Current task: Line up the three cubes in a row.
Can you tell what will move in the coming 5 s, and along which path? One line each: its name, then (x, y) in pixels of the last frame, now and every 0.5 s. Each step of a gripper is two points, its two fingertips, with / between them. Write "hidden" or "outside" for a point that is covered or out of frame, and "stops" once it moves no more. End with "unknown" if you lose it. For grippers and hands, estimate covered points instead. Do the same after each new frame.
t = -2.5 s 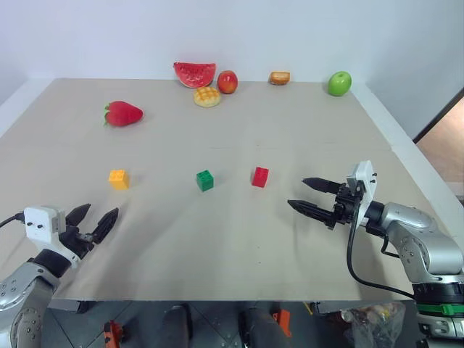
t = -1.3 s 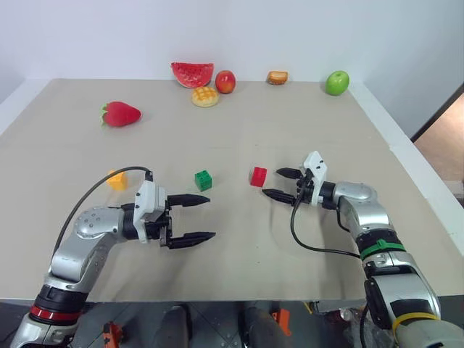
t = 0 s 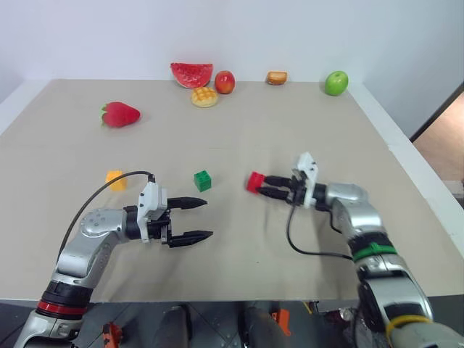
red cube: (255, 183) (259, 200) (256, 208) (253, 215) (256, 219) (260, 220) stops
green cube: (204, 181) (204, 181) (204, 181) (204, 181) (204, 181) (204, 181) (204, 181) (204, 181) (204, 180) (207, 182) (216, 196)
left gripper: (207, 202)/(213, 233) (197, 201)/(203, 231) (189, 202)/(197, 231) (182, 203)/(190, 231) (180, 202)/(189, 229) (180, 200)/(190, 226) (181, 196)/(194, 217) (188, 181)/(203, 197) (195, 175)/(209, 189) (202, 177)/(213, 187) (214, 189)/(222, 202)
right gripper: (262, 179)/(256, 189) (266, 194)/(262, 207) (262, 201)/(259, 215) (259, 207)/(256, 223) (261, 209)/(259, 229) (265, 209)/(264, 233) (273, 200)/(274, 228) (274, 166)/(270, 198) (276, 168)/(270, 200) (279, 171)/(272, 202) (288, 179)/(282, 209)

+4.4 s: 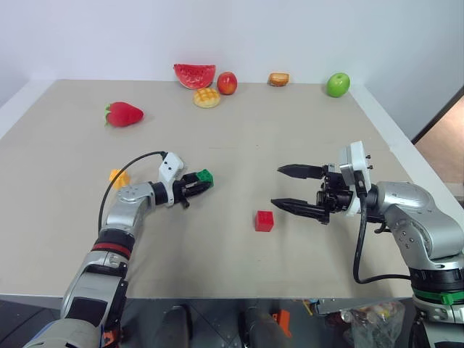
green cube: (205, 179) (214, 193) (223, 207) (228, 214) (231, 216) stops
left gripper: (200, 175)/(212, 183) (211, 187)/(220, 199) (222, 199)/(229, 215) (228, 205)/(233, 223) (230, 207)/(235, 224) (231, 207)/(236, 227) (221, 205)/(226, 229) (167, 204)/(184, 216) (112, 204)/(141, 204) (107, 193)/(136, 191) (113, 184)/(134, 183)
right gripper: (277, 170)/(270, 201) (286, 177)/(280, 208) (296, 185)/(290, 215) (298, 186)/(291, 215) (295, 184)/(288, 214) (293, 184)/(287, 214) (289, 182)/(282, 212) (272, 176)/(266, 205) (254, 170)/(249, 198) (252, 175)/(247, 204) (253, 175)/(247, 204)

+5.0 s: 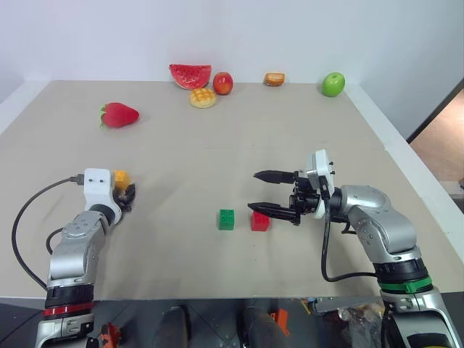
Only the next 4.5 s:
yellow cube: (120, 180) (135, 182) (174, 207) (186, 219) (190, 217) (198, 216) (197, 217) (194, 218) stops
left gripper: (113, 184)/(134, 183) (127, 184)/(143, 187) (168, 204)/(179, 217) (181, 214)/(188, 231) (186, 212)/(192, 228) (194, 210)/(200, 227) (200, 205)/(198, 229) (181, 197)/(182, 225) (129, 187)/(145, 206) (130, 204)/(149, 225)
right gripper: (253, 175)/(247, 204) (260, 176)/(254, 206) (280, 177)/(278, 211) (276, 186)/(273, 222) (276, 189)/(273, 225) (276, 187)/(273, 223) (276, 184)/(271, 219) (279, 176)/(273, 207) (297, 165)/(283, 188) (309, 188)/(296, 212)

